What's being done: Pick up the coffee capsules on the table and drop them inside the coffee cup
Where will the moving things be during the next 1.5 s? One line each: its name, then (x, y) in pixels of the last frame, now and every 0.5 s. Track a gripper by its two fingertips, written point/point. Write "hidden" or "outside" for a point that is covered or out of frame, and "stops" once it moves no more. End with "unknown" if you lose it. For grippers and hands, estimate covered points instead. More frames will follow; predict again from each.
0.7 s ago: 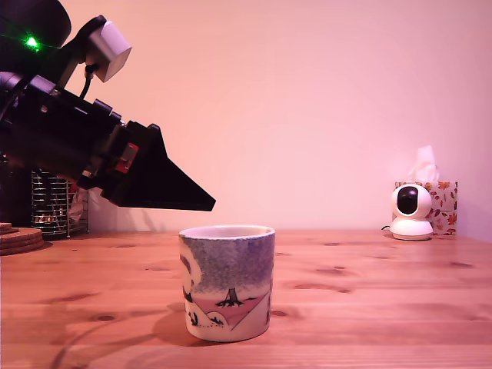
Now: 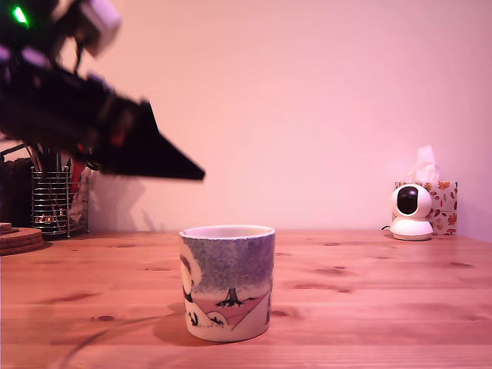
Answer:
gripper: (201, 174)/(202, 174) (149, 154)/(149, 154) (68, 136)/(68, 135) outside

